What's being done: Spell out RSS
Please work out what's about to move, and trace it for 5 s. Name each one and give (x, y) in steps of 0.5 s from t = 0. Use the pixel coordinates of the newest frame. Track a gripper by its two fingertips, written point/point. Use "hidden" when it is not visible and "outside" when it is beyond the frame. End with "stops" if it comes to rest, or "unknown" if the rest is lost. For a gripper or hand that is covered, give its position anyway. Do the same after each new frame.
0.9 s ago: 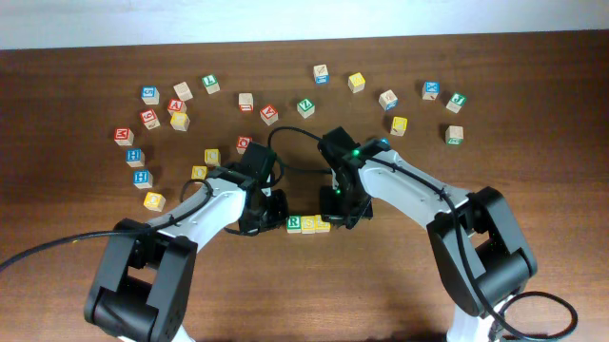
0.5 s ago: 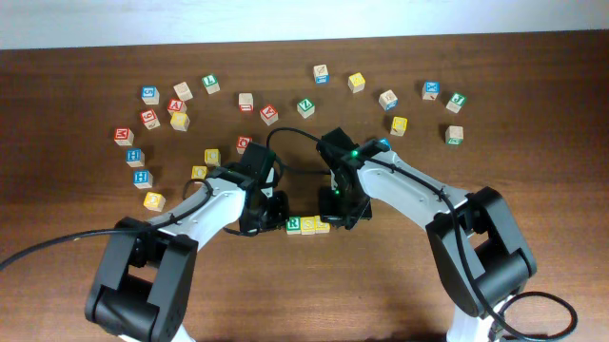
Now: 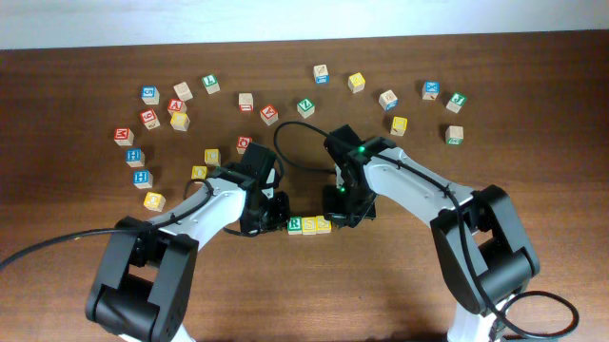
robot's left gripper: (282, 226)/(282, 226) (280, 227)/(284, 226) (238, 236)/(258, 229) (181, 255)/(230, 244) (179, 267)/(227, 258) (180, 269)/(227, 259) (180, 269)/(227, 259) (180, 269)/(227, 259) (179, 274)/(227, 263) (164, 209)/(222, 222) (156, 208)/(212, 214)
robot's right gripper: (334, 224)/(334, 224) (338, 223)/(338, 223) (362, 197)/(370, 197) (438, 259)/(492, 262) (440, 268)/(495, 271) (428, 215)/(478, 211) (420, 210)/(469, 201) (426, 207)/(475, 203) stops

